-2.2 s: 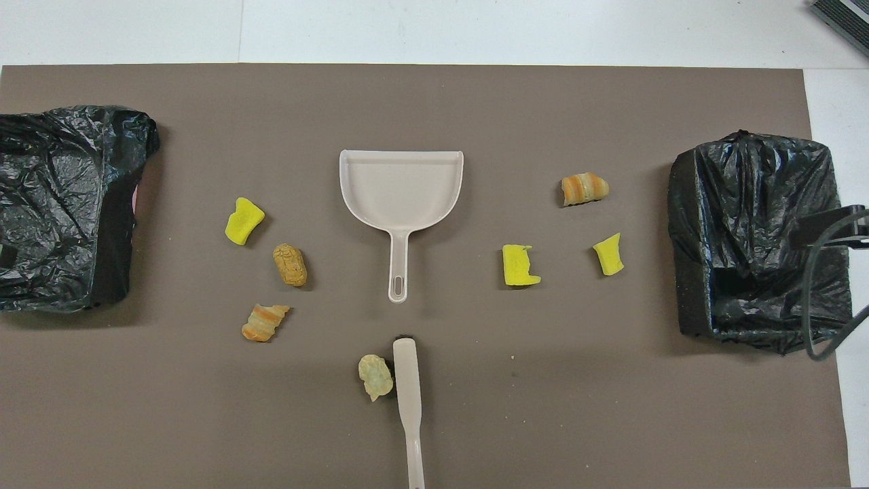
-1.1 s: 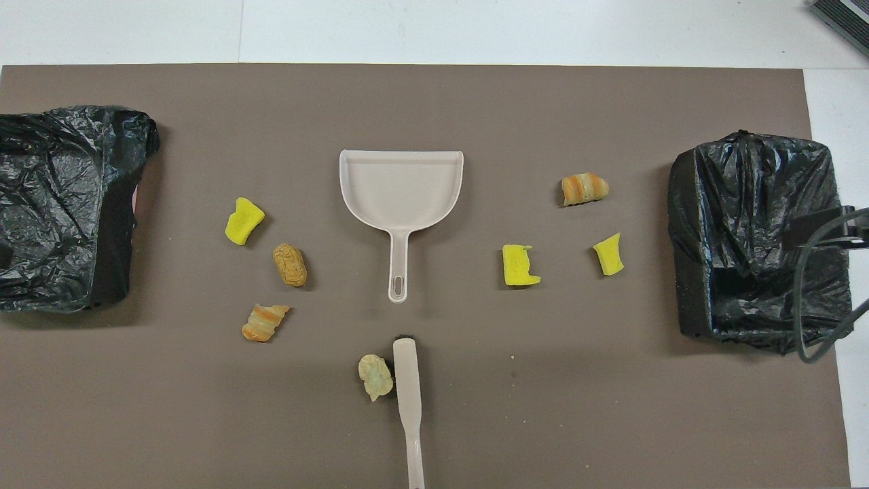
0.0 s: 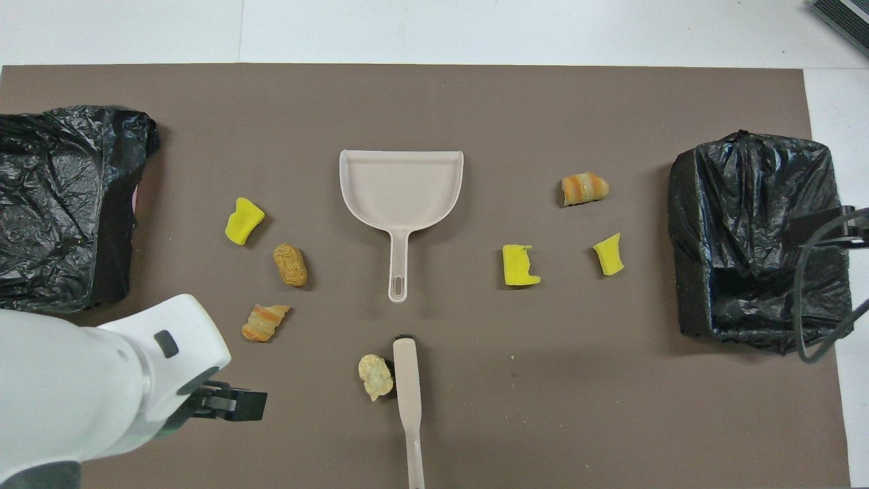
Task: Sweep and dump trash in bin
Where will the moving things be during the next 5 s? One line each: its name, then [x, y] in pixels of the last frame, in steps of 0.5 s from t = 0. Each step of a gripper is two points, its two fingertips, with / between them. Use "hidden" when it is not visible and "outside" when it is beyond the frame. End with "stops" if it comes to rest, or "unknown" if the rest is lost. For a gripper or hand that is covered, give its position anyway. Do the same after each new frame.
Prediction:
beige hand brush: [410, 418] [410, 418] [410, 418] [410, 418] [410, 418] [410, 418] [410, 418] [412, 418] [405, 415] [357, 390] [306, 355]
pale yellow food piece: [375, 376] [375, 376] [375, 376] [375, 376] [375, 376] [375, 376] [375, 376] [375, 376] [368, 374] [344, 368] hidden
robot's left gripper: [250, 400]/[175, 388] [321, 414]/[250, 410] [357, 436]/[289, 431] [398, 459]/[336, 457] [430, 467]/[373, 467] [441, 462]/[388, 462] [436, 466]/[397, 466] [431, 467]/[404, 467] [417, 467]/[402, 467] [370, 431]/[355, 432] [326, 394]/[310, 397]
robot's right gripper: outside/[790, 240] outside/[790, 240] outside/[790, 240] outside/[790, 240] outside/[788, 240] [790, 247]/[713, 252] [680, 242]/[609, 244] [594, 235]/[529, 234] [516, 241]/[457, 238] [460, 258]/[407, 250] [426, 264]/[378, 258]

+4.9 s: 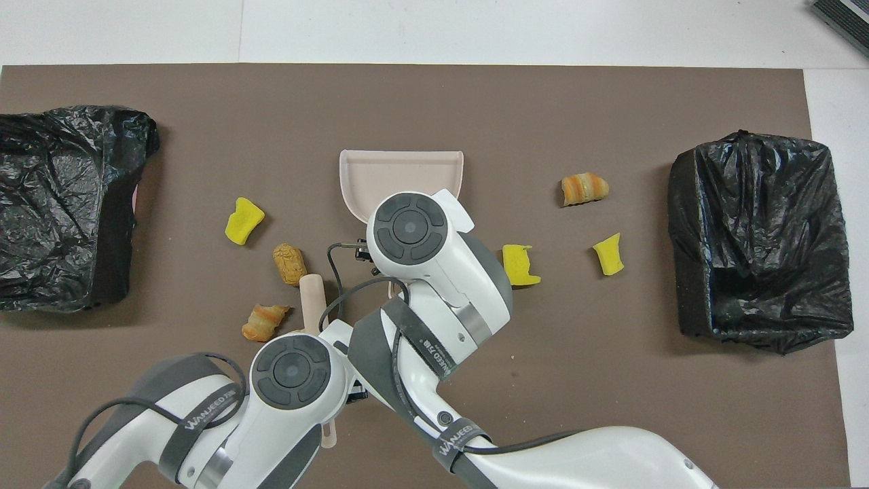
beige dustpan: [401, 206] [401, 206] [401, 206] [406, 212] [405, 223] [438, 248] [452, 289] [460, 308] stops
beige hand brush: [319, 357] [270, 348] [231, 345] [208, 343] [199, 345] [215, 345] [256, 353] [303, 368] [340, 365] [389, 359] [391, 343]
brown oval nugget: [289, 265] [266, 269] [251, 273] [247, 274] [247, 274] [249, 274] [285, 277] [330, 270] [338, 266] stops
orange-striped pastry piece: [265, 322] [265, 322] [265, 322] [265, 322] [265, 322] [266, 322] [288, 321] [334, 336] [369, 335] [404, 324] [411, 320]
pale yellow food piece: hidden hidden [301, 345] [308, 351] [307, 349] [307, 349] [307, 349] [338, 368] [353, 375] hidden hidden
robot's left gripper: [334, 398]/[319, 401] [286, 394]/[269, 398] [253, 384]/[236, 389] [224, 376]/[207, 383] [216, 382]/[200, 387] [227, 385]/[211, 387] [263, 394]/[247, 395] [311, 416]/[296, 416] [349, 402]/[334, 402] [398, 404]/[383, 403] [408, 390]/[393, 390]
robot's right gripper: [429, 263]/[380, 256] [420, 270]/[378, 266] [417, 268]/[387, 266] [411, 266]/[394, 265] [434, 283]/[417, 289] [513, 270]/[504, 287] [525, 276]/[524, 295] [532, 291]/[533, 310] stops

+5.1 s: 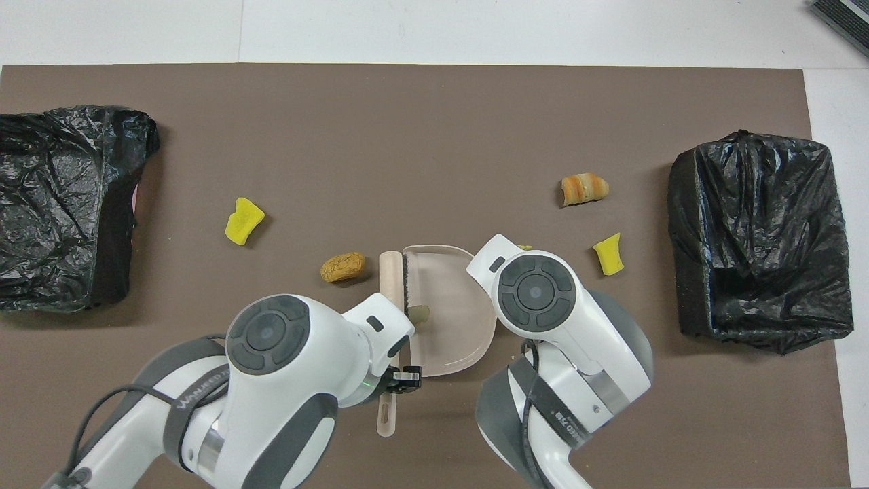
beige dustpan: [462, 308] [462, 308] [462, 308] [462, 308] [462, 308] [462, 308] [462, 308] [462, 308] [457, 308] [442, 305] [417, 298]
beige hand brush: [390, 340] [350, 377] [342, 411] [365, 394] [397, 361] [412, 340] [374, 323] [299, 281] [223, 245] [184, 227] [200, 248]
orange-striped pastry piece: [411, 319] [407, 340] [406, 344] [410, 338] [435, 319] [444, 316] [436, 318] [436, 318] [434, 316] [418, 311] [392, 303]
pale yellow food piece: hidden [367, 374] [367, 371] [370, 359] [399, 328] [399, 326] [403, 330] [401, 330] [400, 329] [383, 322] [356, 306]
robot's left gripper: [399, 384]/[383, 385] [367, 417]/[350, 421] [366, 447]/[351, 457] [401, 420]/[390, 431] [426, 396]/[412, 402] [441, 383]/[426, 386] [392, 365]/[377, 368] [311, 323]/[295, 325] [225, 288]/[209, 287] [166, 269]/[151, 264] [180, 290]/[167, 284]
robot's right gripper: [532, 290]/[533, 309] [532, 290]/[533, 309] [532, 290]/[533, 309] [532, 290]/[533, 308] [532, 290]/[533, 308] [532, 290]/[533, 308] [532, 290]/[533, 309] [531, 290]/[532, 308] [529, 289]/[530, 307] [514, 293]/[513, 310] [493, 300]/[491, 317]

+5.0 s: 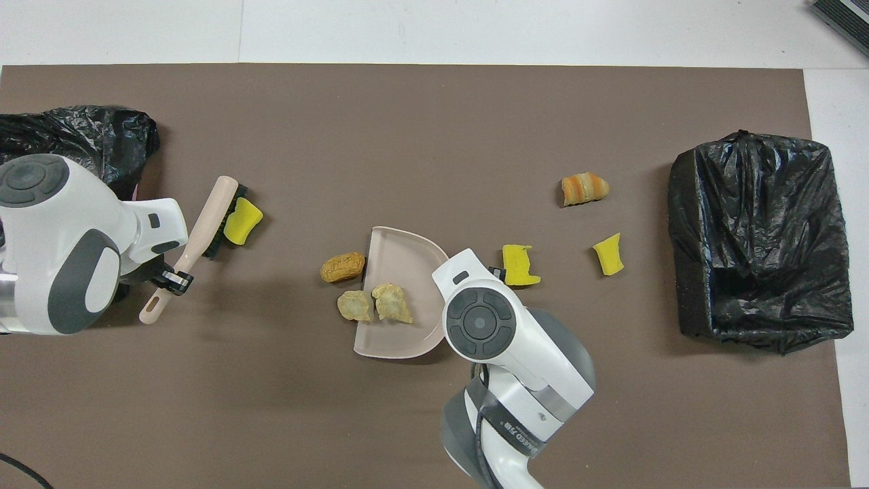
beige dustpan: [417, 297] [417, 301] [426, 315] [426, 316] [426, 316] [432, 309] [436, 303] [433, 302] [428, 302] [428, 303] [430, 309]
beige hand brush: [196, 246] [247, 268] [303, 305] [350, 330] [363, 334] [356, 335] [342, 343] [326, 347] [304, 340] [313, 337] [358, 347]
yellow sponge scrap: [244, 220] [297, 243] [349, 279] [392, 299] [396, 294] [380, 279] [366, 281] [353, 288] [333, 284] [342, 286] [399, 294]
brown oval nugget: [342, 266] [344, 268] [370, 288] [406, 307] hidden [454, 310] [452, 308] [449, 306] [444, 306] [444, 306] hidden
orange-striped pastry piece: [392, 303] [393, 306] [405, 324] [417, 341] [415, 340] [423, 334] [427, 328] [424, 326] stops
pale yellow food piece: [356, 306] [356, 308] [362, 326] [370, 343] [386, 350] [393, 343] [392, 341] [387, 341] [383, 341] [384, 342] [393, 349]
robot's left gripper: [179, 287]/[165, 282] [230, 306]/[218, 299] [286, 343]/[274, 336] [338, 372]/[326, 365] [369, 384]/[353, 382] [371, 375]/[355, 379] [368, 391]/[353, 395] [335, 388]/[320, 389] [310, 381]/[295, 382] [313, 380]/[299, 378] [363, 392]/[348, 391]
robot's right gripper: [493, 300]/[491, 317] [494, 303]/[491, 320] [505, 319]/[502, 336] [505, 319]/[502, 337] [504, 318]/[501, 336] [507, 309]/[505, 327] [522, 297]/[520, 314] [510, 298]/[509, 315] [506, 297]/[504, 314] [505, 300]/[503, 317] [505, 317]/[502, 334]

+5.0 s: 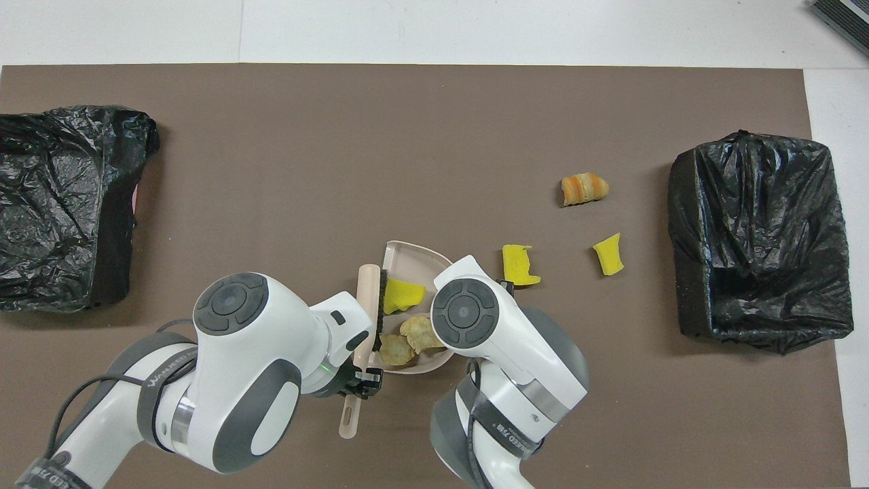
beige dustpan: [430, 310] [430, 310] [468, 296] [507, 282] [597, 248] [724, 241] [810, 241] [857, 246] [864, 258] [859, 253] [832, 236]
beige hand brush: [361, 348] [368, 344] [372, 379] [376, 417] [391, 436] stops
yellow sponge scrap: [402, 295] [402, 291] [437, 278] [475, 265] [562, 233] [689, 224] [775, 224] [814, 227] [791, 233] [781, 232] hidden
brown oval nugget: hidden hidden hidden [538, 272] [621, 240] [743, 236] [830, 236] [861, 238] [805, 258] [732, 269] [729, 272]
orange-striped pastry piece: [422, 333] [420, 333] [463, 319] [509, 305] [600, 274] [722, 269] [805, 268] [841, 275] [795, 293] [734, 299] [733, 299]
pale yellow food piece: [394, 349] [390, 348] [431, 339] [474, 330] [564, 301] [685, 295] [767, 293] [798, 294] [760, 306] [744, 312] [744, 312]
robot's left gripper: [365, 390]/[350, 389] [382, 386]/[366, 388] [368, 420]/[351, 423] [381, 470]/[364, 472] outside outside outside [405, 487]/[390, 488] [414, 484]/[380, 486] [414, 425]/[361, 426] [354, 335]/[296, 335]
robot's right gripper: [505, 317]/[502, 334] [504, 316]/[501, 333] [528, 292]/[527, 310] [589, 266]/[591, 285] [692, 224]/[696, 244] [829, 228]/[832, 248] outside outside outside outside outside

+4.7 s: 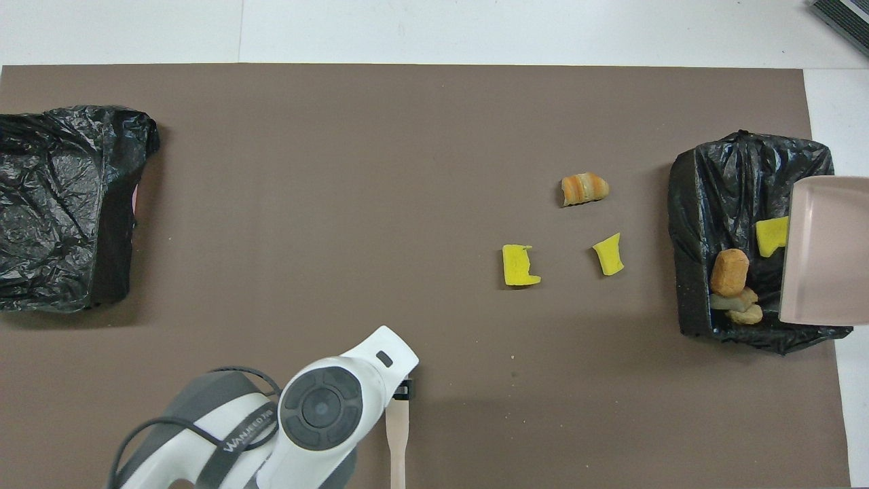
beige dustpan: [855, 251] [812, 222] [762, 197] [699, 184] [620, 187] [530, 199] [455, 210] [411, 201] [404, 205] stops
robot's left gripper: [394, 383]/[339, 383] [315, 313]/[254, 310] [254, 292]/[188, 284] [142, 272]/[64, 259] [98, 251]/[16, 237] [95, 251]/[10, 237] [76, 257]/outside [69, 259]/outside [67, 258]/outside [67, 257]/outside [77, 258]/outside
robot's right gripper: outside outside outside/[858, 262] [775, 255]/[756, 266] [666, 268]/[646, 273] [550, 281]/[530, 282] [455, 286]/[436, 284] [416, 268]/[399, 266] [413, 270]/[391, 270] [434, 264]/[382, 263] [460, 288]/[401, 288]

